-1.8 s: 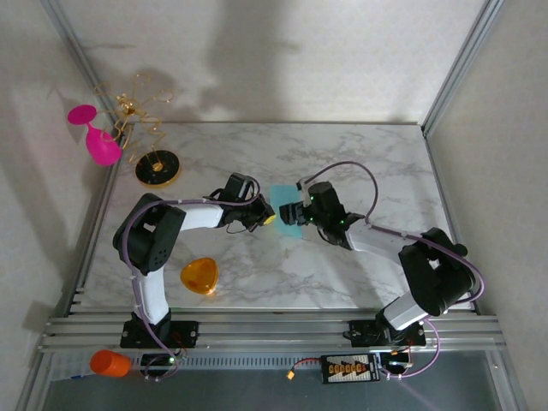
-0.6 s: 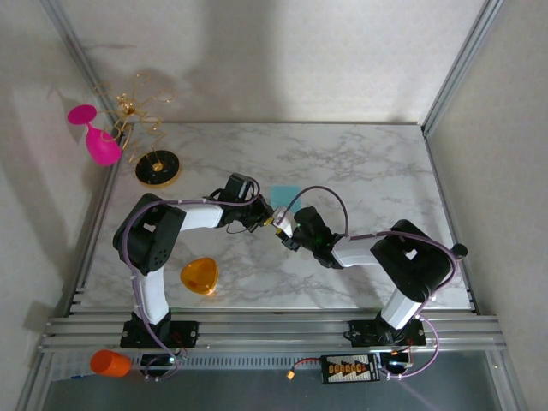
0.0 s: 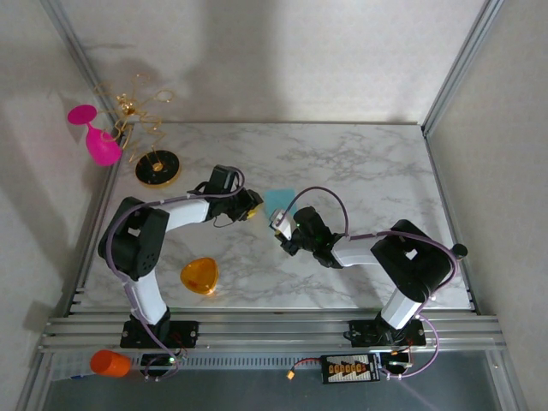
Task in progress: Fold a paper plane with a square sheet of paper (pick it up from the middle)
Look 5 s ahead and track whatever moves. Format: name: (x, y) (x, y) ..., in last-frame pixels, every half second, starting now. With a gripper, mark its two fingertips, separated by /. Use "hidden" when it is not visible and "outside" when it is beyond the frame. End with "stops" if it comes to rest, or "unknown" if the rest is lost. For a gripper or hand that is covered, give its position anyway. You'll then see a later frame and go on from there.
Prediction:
robot's left gripper: (257, 210)/(262, 204) (271, 211)/(273, 209) (273, 207)/(276, 205) (275, 207)/(276, 207) (275, 207)/(276, 207) (275, 207)/(276, 207) (275, 207)/(276, 207) (273, 206)/(275, 204) (263, 204)/(264, 204) stops

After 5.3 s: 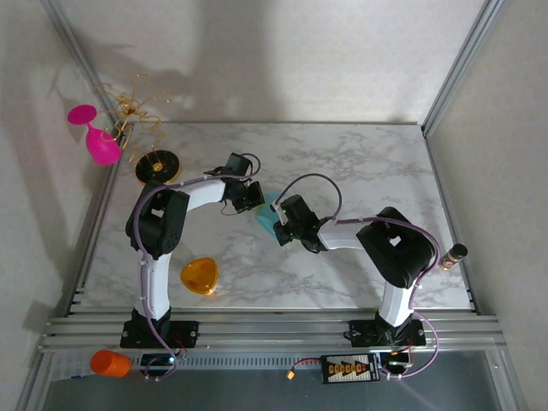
robot's left gripper: (262, 204)/(262, 204) (260, 201)/(262, 199) (268, 215)/(270, 214) (268, 220)/(269, 220) stops

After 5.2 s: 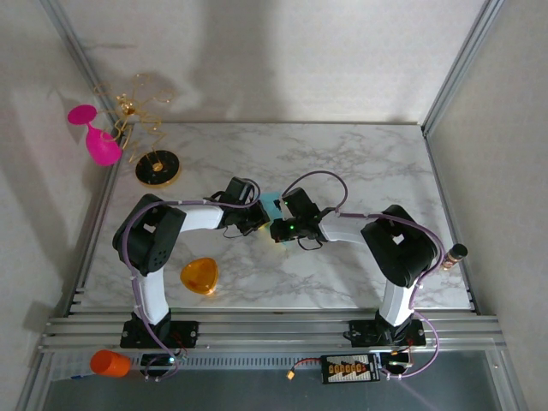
robot's right gripper: (273, 233)/(273, 233) (274, 234)/(275, 234) (275, 235)/(276, 235) (272, 234)/(273, 234) (276, 236)/(276, 236) (278, 237)/(278, 237) (278, 238)/(278, 238) (279, 240)/(280, 240) (283, 244)/(283, 243) (281, 241)/(281, 240) (276, 236)/(276, 236)

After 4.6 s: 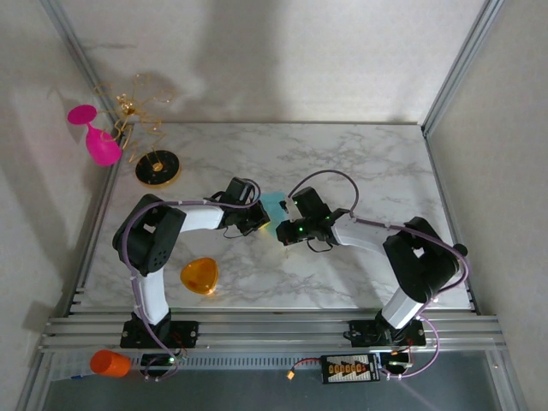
robot's left gripper: (267, 223)/(267, 222) (268, 222)/(268, 222) (268, 221)/(269, 220) (272, 229)/(273, 228) (272, 228)/(272, 228) (271, 228)/(271, 227) (251, 217)/(253, 216) (244, 206)/(247, 204) (263, 220)/(264, 219) stops

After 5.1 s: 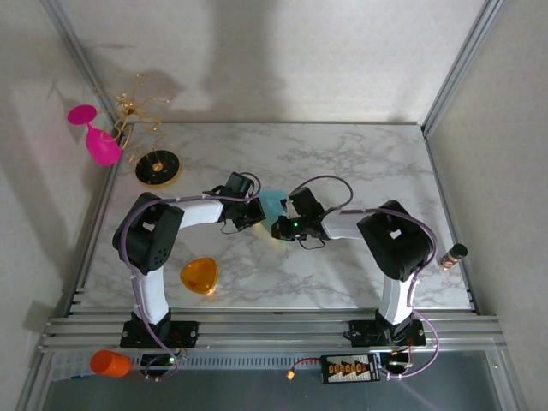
robot's left gripper: (262, 219)/(262, 219) (262, 219)/(263, 218) (245, 199)/(254, 190) (241, 212)/(252, 200) (247, 218)/(255, 210) (256, 220)/(261, 215) (258, 217)/(262, 214) (260, 217)/(263, 215) (262, 216)/(266, 214) (263, 214)/(263, 214) (264, 206)/(264, 206)
robot's right gripper: (272, 235)/(273, 235) (284, 244)/(284, 244) (278, 213)/(285, 214) (277, 211)/(285, 212) (280, 215)/(281, 215) (282, 218)/(283, 218) (282, 218)/(283, 218) (282, 218)/(283, 218) (282, 217)/(282, 217) (280, 215)/(286, 215) (283, 205)/(296, 202)

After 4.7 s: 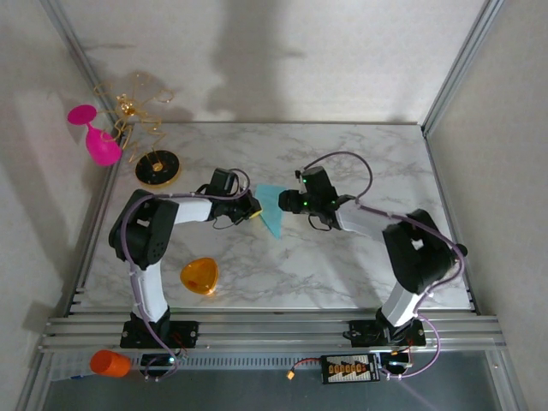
robot's right gripper: (282, 200)/(293, 201) (273, 218)/(284, 212) (273, 227)/(280, 221) (277, 226)/(279, 224) (279, 229)/(281, 228) (277, 230)/(280, 227) (271, 225)/(278, 220) (271, 225)/(277, 221) (272, 229)/(285, 221) (269, 225)/(281, 219) (270, 227)/(279, 222)

